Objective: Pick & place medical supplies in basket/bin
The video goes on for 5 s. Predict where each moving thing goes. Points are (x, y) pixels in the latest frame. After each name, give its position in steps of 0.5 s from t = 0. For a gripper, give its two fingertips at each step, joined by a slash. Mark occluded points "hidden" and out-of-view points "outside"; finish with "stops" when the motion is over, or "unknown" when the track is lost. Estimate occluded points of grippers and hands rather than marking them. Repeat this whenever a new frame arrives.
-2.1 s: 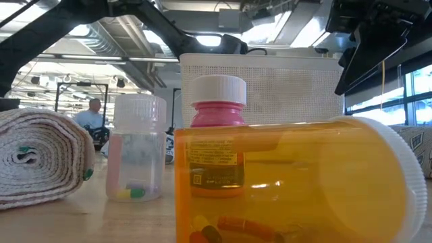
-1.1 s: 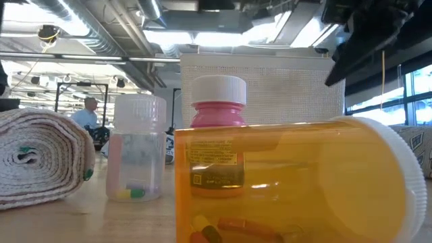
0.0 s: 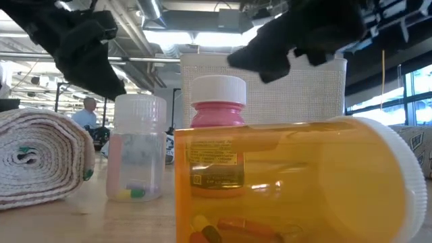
pink medicine bottle with white cap: (218, 136) (218, 136) (220, 111) (225, 38) hidden hidden hidden hidden hidden hidden hidden
robot's right gripper: (249, 9)/(224, 42) (212, 36)/(185, 68) (209, 52)/(187, 75) outside/(192, 11) outside (214, 4)/(216, 10) (203, 86)/(205, 89) (197, 102)/(200, 105) (202, 100)/(206, 102) (206, 108)/(209, 109) (204, 110)/(207, 112)

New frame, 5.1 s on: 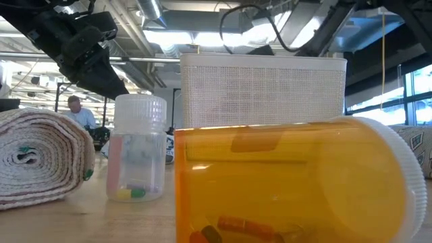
small clear pill bottle: (137, 148) (137, 148) (137, 148) (137, 148) (137, 148) (137, 148) (137, 147) (136, 145) (143, 131) (181, 61) (211, 5)
robot's right gripper: (205, 113)/(209, 115) (207, 117)/(212, 120) (208, 84)/(216, 89) outside outside outside/(155, 12) (143, 41)/(136, 75) (110, 52)/(109, 86) (111, 37)/(110, 57) outside (212, 2)/(213, 8)

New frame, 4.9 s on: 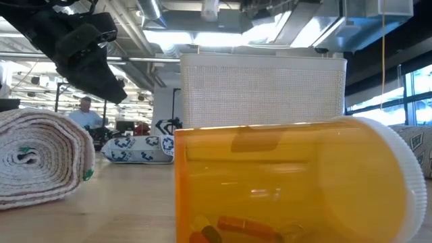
robot's right gripper: outside (218, 63)/(220, 66) (205, 102)/(208, 105) (202, 97)/(204, 100) (199, 100)/(200, 105) (204, 114)/(206, 117) (204, 114)/(206, 117) (200, 82)/(203, 88) outside outside outside/(258, 27)

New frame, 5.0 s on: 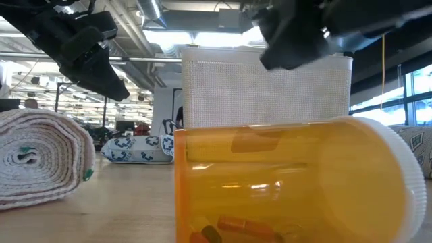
orange pill bottle with white cap: (300, 188) (300, 188) (300, 188) (300, 188) (300, 188) (300, 188) (300, 188) (291, 187) (275, 106) hidden hidden
robot's left gripper: (122, 99)/(126, 96) (120, 101)/(125, 97) (121, 101)/(125, 97) (121, 101)/(126, 97) (121, 100)/(126, 96) (124, 93)/(132, 91) (126, 88)/(134, 88) (126, 87)/(135, 87) (126, 88)/(134, 88) (126, 89)/(134, 89) (121, 101)/(125, 97)
robot's right gripper: outside/(258, 27) outside outside outside/(253, 29) outside/(268, 58) (339, 27)/(255, 104) (349, 95)/(269, 134) (347, 106)/(266, 145) (331, 117)/(264, 140) outside outside

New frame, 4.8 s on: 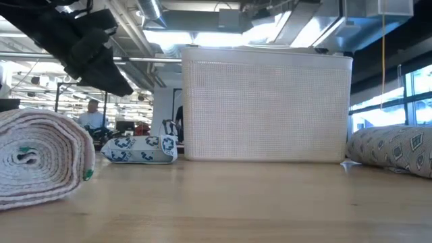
robot's left gripper: (124, 94)/(131, 93) (120, 102)/(123, 98) (120, 102)/(123, 98) (120, 102)/(124, 98) (120, 102)/(124, 98) (120, 102)/(124, 97) (120, 102)/(124, 97) (120, 102)/(124, 97) (120, 102)/(124, 97) (117, 105)/(120, 99) (117, 105)/(119, 99)
robot's right gripper: outside outside/(252, 2) (244, 80)/(245, 79) (254, 112)/(243, 108) (253, 123)/(241, 120) (242, 123)/(232, 117) (241, 125)/(227, 118) (236, 121)/(219, 111) (221, 55)/(214, 48) outside outside

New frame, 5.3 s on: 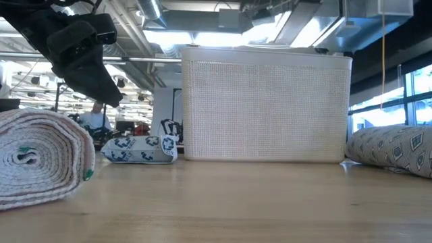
rolled white bandage: (39, 158) (39, 158) (39, 158) (38, 158) (47, 130) (72, 58) (101, 1) (152, 4) (203, 8) (247, 14) (260, 29)
robot's left gripper: (117, 105)/(119, 99) (125, 85)/(116, 62) (87, 21)/outside (35, 95)/outside (25, 169)/outside (41, 97)/(6, 86) outside outside (259, 14)/(260, 6) (261, 13)/(262, 4) (269, 50)/(271, 45)
robot's right gripper: outside outside/(263, 1) outside/(262, 11) outside/(227, 3) outside outside outside/(329, 4) outside outside outside outside/(317, 3)

